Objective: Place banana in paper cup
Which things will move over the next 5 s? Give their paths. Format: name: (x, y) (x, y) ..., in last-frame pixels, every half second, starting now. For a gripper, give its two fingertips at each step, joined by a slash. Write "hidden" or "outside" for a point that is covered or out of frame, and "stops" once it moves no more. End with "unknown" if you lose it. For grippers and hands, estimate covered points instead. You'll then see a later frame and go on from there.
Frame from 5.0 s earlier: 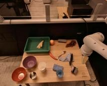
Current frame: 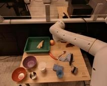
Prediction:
robot gripper: (60, 49)/(57, 46) (58, 48)/(55, 46) (57, 48)/(53, 46) (55, 48)/(50, 45) (53, 47)/(48, 45) (52, 47)/(46, 45) (50, 47)/(44, 44) (49, 46)/(42, 44) (48, 46)/(41, 44) (48, 46)/(41, 44) (47, 47)/(41, 44)

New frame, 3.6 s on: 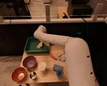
robot gripper: (49, 46)/(41, 44) (48, 46)/(41, 44) (48, 47)/(41, 44) (47, 46)/(41, 44) (47, 46)/(41, 44) (46, 47)/(41, 45) (46, 47)/(41, 45) (46, 47)/(41, 45) (46, 48)/(41, 46) stops

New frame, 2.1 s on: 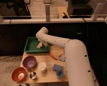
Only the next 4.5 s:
robot gripper: (46, 46)/(41, 44) (46, 47)/(41, 45) (46, 47)/(41, 45) (46, 47)/(41, 45) (46, 48)/(41, 46) (46, 48)/(41, 46) (46, 48)/(41, 46) (46, 49)/(41, 47) stops

